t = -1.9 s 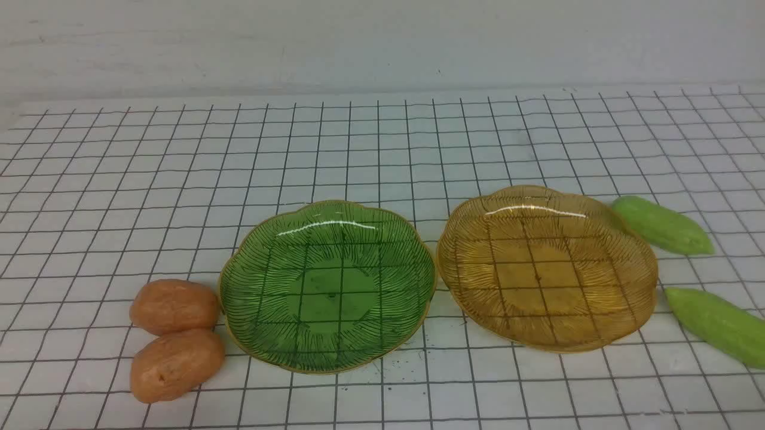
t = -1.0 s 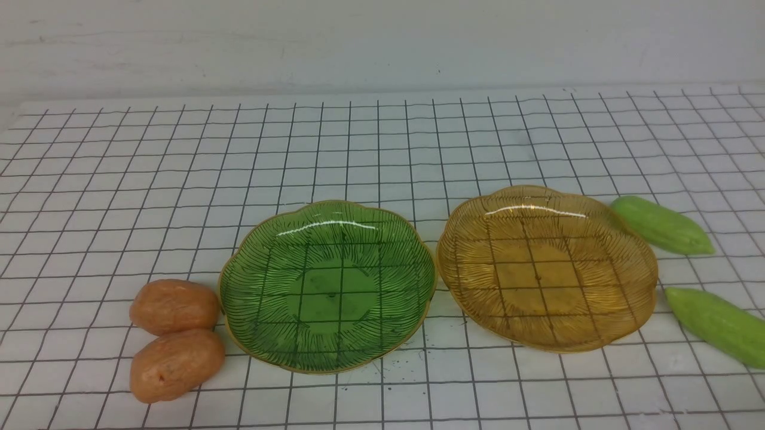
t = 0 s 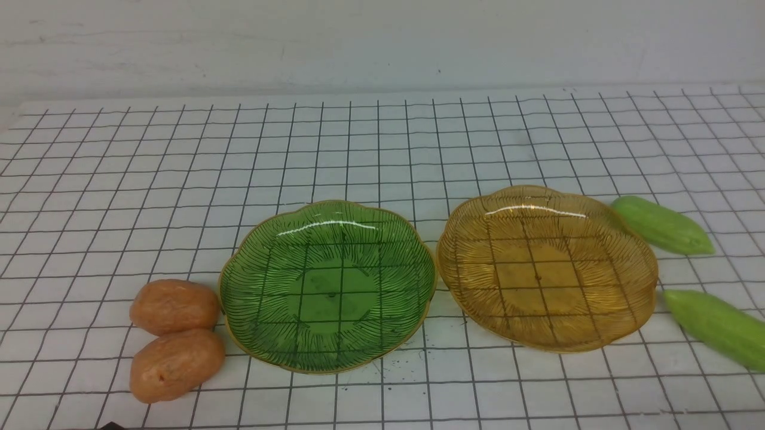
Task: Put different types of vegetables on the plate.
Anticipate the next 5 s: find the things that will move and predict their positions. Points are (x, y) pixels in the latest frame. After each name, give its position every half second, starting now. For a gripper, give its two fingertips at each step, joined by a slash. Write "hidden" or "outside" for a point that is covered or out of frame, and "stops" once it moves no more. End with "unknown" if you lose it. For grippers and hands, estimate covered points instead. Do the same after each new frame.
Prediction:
green cucumber: (720, 330) (720, 330) (720, 330) (720, 330) (720, 330) (704, 294) (612, 204) (565, 245) (576, 247) stops
robot's left gripper: outside (96, 404)/(96, 404) outside outside outside outside outside outside stops
robot's right gripper: outside outside outside (723, 325)/outside (718, 343)/outside (740, 313)/outside (588, 229)/(622, 227) (544, 251)/(592, 243) (640, 192)/(695, 174) (657, 223)/(702, 208) (693, 191)/(694, 190)

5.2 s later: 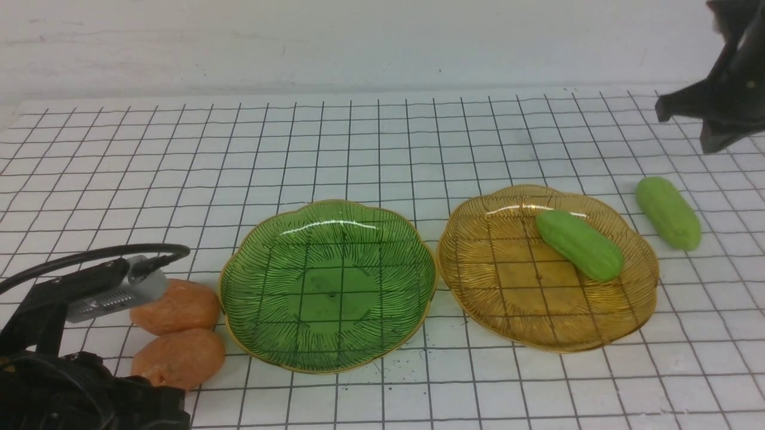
green cucumber: (668, 213) (671, 213) (671, 213) (672, 213) (646, 211) (601, 208) (577, 243) (559, 288) (557, 294) stops
robot's left gripper: outside/(184, 428) (174, 426)/(184, 424) (170, 427)/(181, 425) (170, 427)/(181, 426) (170, 428)/(181, 426) (168, 427)/(183, 425) (146, 418)/(183, 414) (134, 393)/(182, 390) (139, 320)/(180, 337) (159, 344)/(193, 365) (144, 366)/(158, 369)
robot's right gripper: (710, 149)/(710, 149) (589, 202)/(592, 202) (636, 190)/(686, 175) (663, 227)/(717, 216) (672, 233)/(709, 227) (606, 194)/(643, 195) (551, 295)/(602, 278) (534, 253)/(591, 248) (618, 316)/(665, 301) (624, 342)/(668, 324) (616, 339)/(660, 323)

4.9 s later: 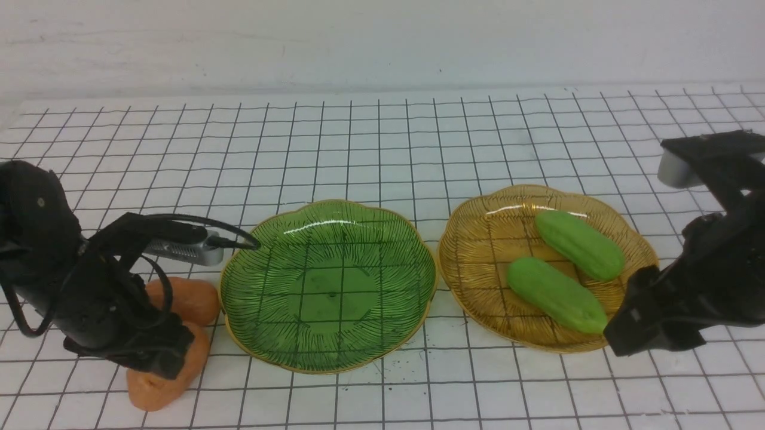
brown potato: (169, 367) (173, 372) (180, 369) (182, 359) (157, 369) (287, 269) (331, 266) (312, 279) (284, 276) (288, 277) (292, 277)
robot's left gripper: (142, 361)/(176, 371) (162, 287)/(162, 287) (104, 335)/(152, 329) (147, 353)/(203, 330) (140, 367)/(191, 355) (264, 226)/(310, 222) (320, 249)/(368, 250) (217, 185)/(258, 181) (84, 299)/(88, 299) (137, 305)/(176, 274) (158, 319)/(193, 278)
robot's right gripper: (618, 339)/(662, 323) (616, 339)/(660, 323) (614, 338)/(658, 321) (614, 336)/(658, 320) (614, 336)/(658, 319) (611, 332)/(655, 316) (611, 328)/(655, 312) (613, 328)/(657, 311) (612, 326)/(656, 309) (610, 321)/(654, 305) (608, 331)/(651, 315)

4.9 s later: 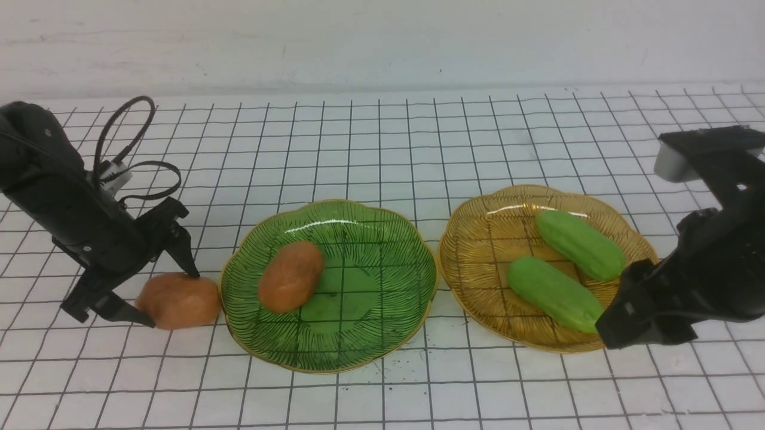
brown potato: (177, 301) (178, 299) (229, 236) (288, 224) (337, 266) (351, 276) (365, 286) (362, 273) (355, 254) (350, 242) (350, 242)
robot's left gripper: (153, 318)/(190, 278) (157, 320)/(193, 285) (139, 215)/(187, 196) (282, 221)/(329, 221) (309, 256)/(354, 266) (306, 256)/(355, 267) (303, 256)/(357, 268) (327, 255)/(332, 257) (303, 162)/(303, 162) (259, 102)/(259, 102) (83, 264)/(83, 264)
robot's right gripper: (609, 332)/(653, 316) (605, 329)/(647, 311) (604, 328)/(646, 311) (604, 328)/(645, 311) (607, 326)/(644, 309) outside outside outside (754, 405)/(754, 405) outside outside

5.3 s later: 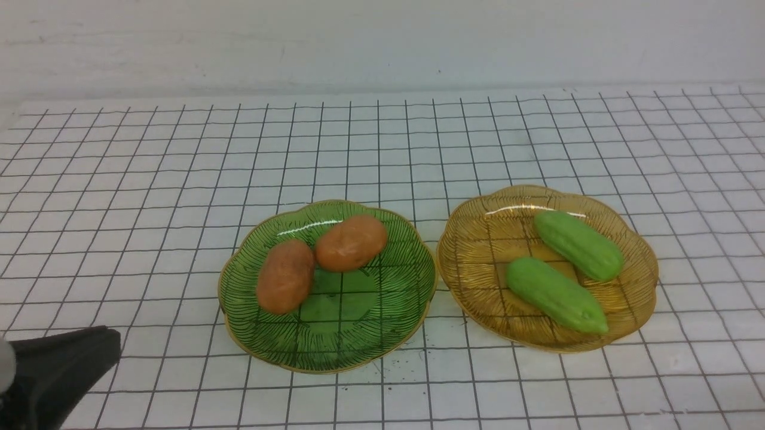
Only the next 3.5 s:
robot's left gripper: (115, 349)/(115, 349) (141, 375)/(141, 375) outside outside outside stops

